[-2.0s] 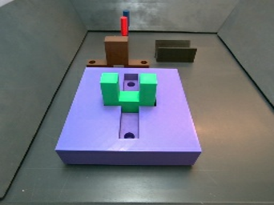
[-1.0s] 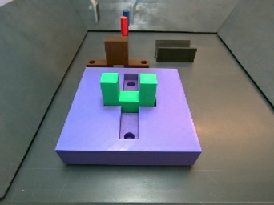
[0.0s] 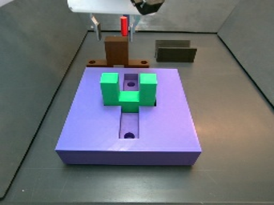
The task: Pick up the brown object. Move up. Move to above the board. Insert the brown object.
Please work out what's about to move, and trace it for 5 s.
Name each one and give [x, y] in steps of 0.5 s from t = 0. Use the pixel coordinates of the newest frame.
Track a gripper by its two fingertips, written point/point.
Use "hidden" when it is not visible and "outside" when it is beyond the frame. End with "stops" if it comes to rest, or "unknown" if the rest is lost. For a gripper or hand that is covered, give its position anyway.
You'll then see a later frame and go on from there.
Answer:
brown T-shaped block with two holes: [117, 56] [117, 56] [117, 56] [116, 55] [115, 54] [115, 52] [116, 45] [116, 33] hidden hidden hidden
gripper: [130, 40]/[100, 39] [130, 45]/[99, 44] [129, 50]/[100, 48] [128, 53]/[99, 51] [120, 52]/[107, 51] [121, 50]/[107, 49] [122, 48]/[109, 47] [122, 32]/[108, 32] outside outside outside

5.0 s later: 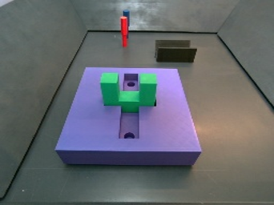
brown T-shaped block with two holes: hidden hidden [137, 0] [136, 7] [139, 28] [141, 44] [137, 59] [133, 71] [130, 81] [129, 87] [128, 95]
gripper: outside outside outside outside [141, 1]/outside [143, 23]/[142, 14] [138, 41]/[139, 30] [133, 55]/[134, 45] [130, 68]/[131, 57] [130, 71]/[131, 59] [129, 82]/[130, 70]

